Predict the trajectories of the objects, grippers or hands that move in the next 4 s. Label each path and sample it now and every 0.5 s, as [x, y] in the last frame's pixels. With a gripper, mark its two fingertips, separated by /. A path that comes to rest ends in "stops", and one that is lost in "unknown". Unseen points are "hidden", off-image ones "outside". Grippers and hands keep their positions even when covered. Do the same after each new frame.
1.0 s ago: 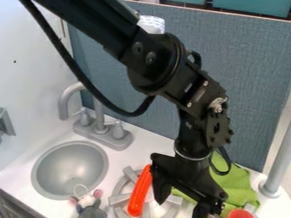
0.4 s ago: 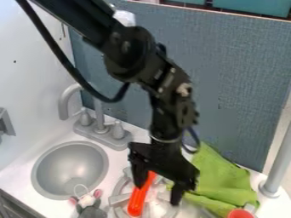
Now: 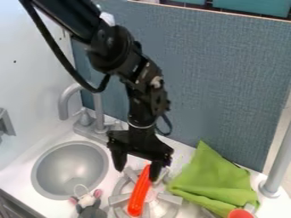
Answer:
red toy sausage: [140, 191] [140, 191] [140, 191] [140, 190] [140, 191] [143, 201] hidden hidden hidden
black robot gripper: [120, 171]/[152, 181] [122, 179]/[153, 188] [122, 186]/[151, 194] [123, 191]/[148, 199] [129, 197]/[148, 204] [129, 208]/[149, 216] outside outside [142, 216]/[175, 216]

